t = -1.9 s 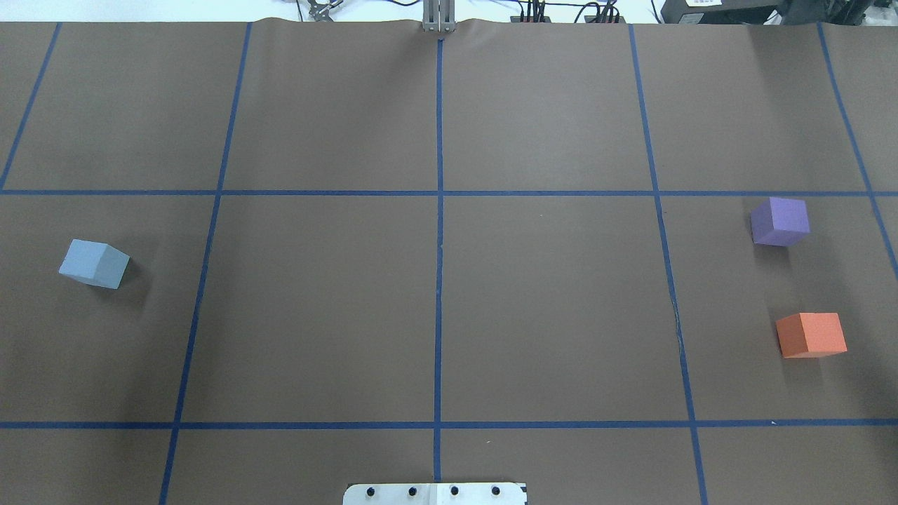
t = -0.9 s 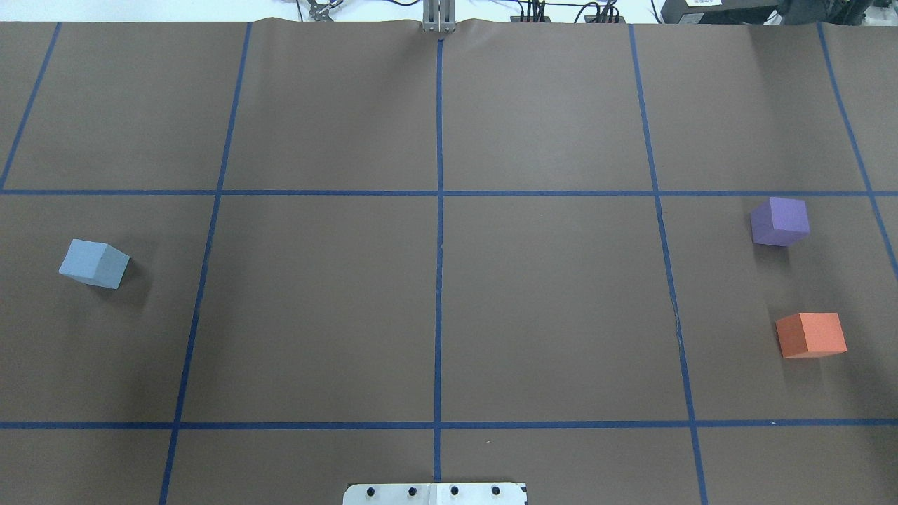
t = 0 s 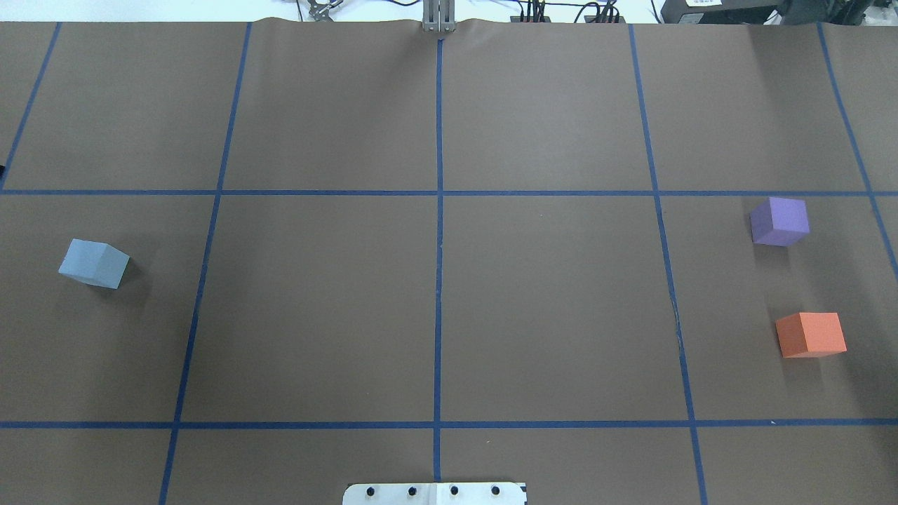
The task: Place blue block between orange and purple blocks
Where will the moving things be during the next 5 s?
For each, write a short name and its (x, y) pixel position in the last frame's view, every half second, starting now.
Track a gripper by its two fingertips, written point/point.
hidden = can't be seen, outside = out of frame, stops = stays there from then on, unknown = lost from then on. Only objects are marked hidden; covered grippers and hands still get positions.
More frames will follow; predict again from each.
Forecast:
light blue block: (94, 264) (94, 264) (99, 266) (99, 263) (108, 262) (161, 235) (299, 242) (396, 247) (410, 253) (435, 269) (435, 269)
robot's left gripper: outside (51, 217)/(95, 230) (70, 247)/(118, 259) (68, 255)/(116, 267) (90, 262)/(121, 270) (144, 231)/(172, 238) (292, 223)/(323, 225) (406, 254)/(437, 253) (413, 265)/(453, 263) (404, 235)/(460, 230) (314, 209)/(373, 213)
robot's right gripper: outside outside outside outside outside outside outside outside outside (897, 151)/outside (772, 142)/(814, 134)

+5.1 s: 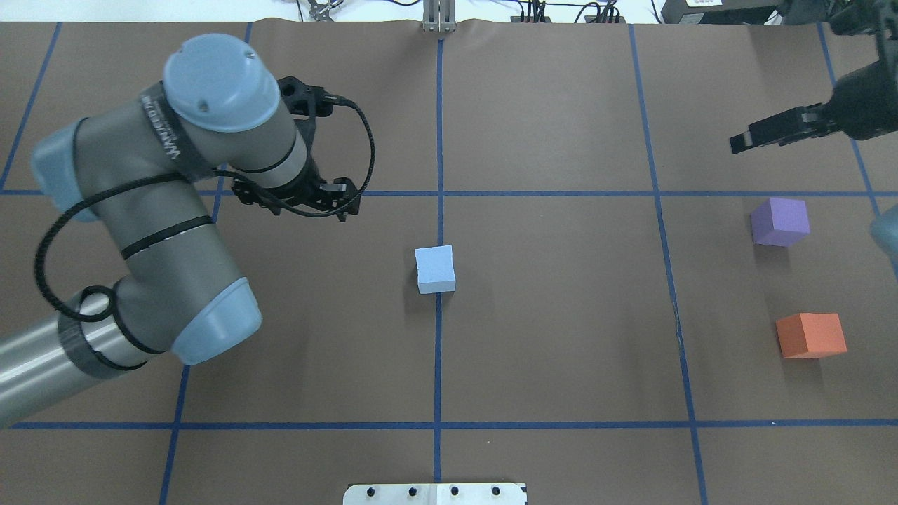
light blue block: (435, 269) (435, 269) (435, 269) (435, 269) (435, 269) (435, 269) (438, 269) (488, 218) (611, 175) (745, 193) (803, 234)
robot's left gripper: (280, 208)/(339, 215) (134, 189)/(192, 211) outside outside outside outside outside outside outside stops
robot's right gripper: (730, 146)/(772, 140) (563, 174)/(617, 171) (465, 239)/(525, 235) (418, 291)/(475, 285) (400, 283)/(453, 275) (410, 267)/(461, 257) (420, 262)/(451, 257) (461, 206)/(489, 203) (592, 159)/(622, 153) (723, 180)/(753, 172) (785, 222)/(815, 215)

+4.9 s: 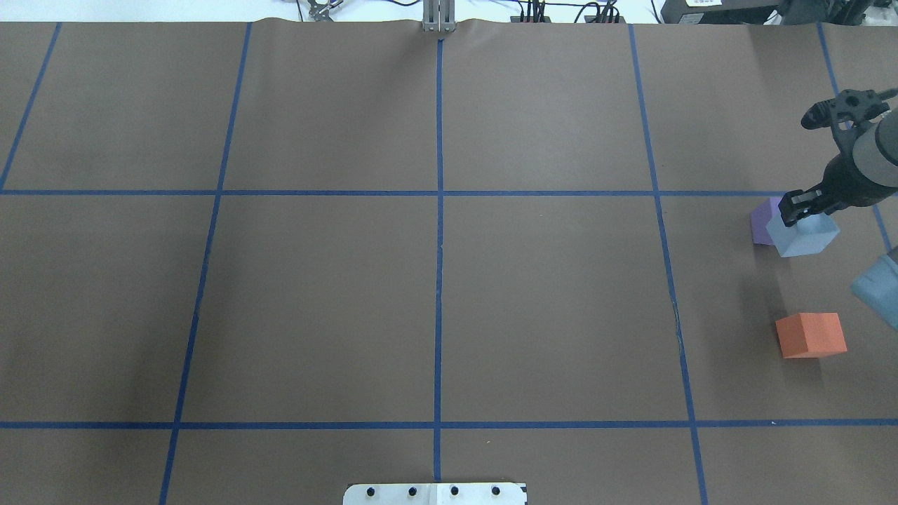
light blue block: (803, 233) (809, 242) (817, 251) (808, 261) stops
robot's right gripper: (781, 219)/(812, 212) (790, 228)/(821, 225) (802, 238)/(833, 238) (794, 248)/(824, 248) (790, 253)/(822, 253) (786, 247)/(834, 247) (789, 239)/(844, 238) outside outside outside outside

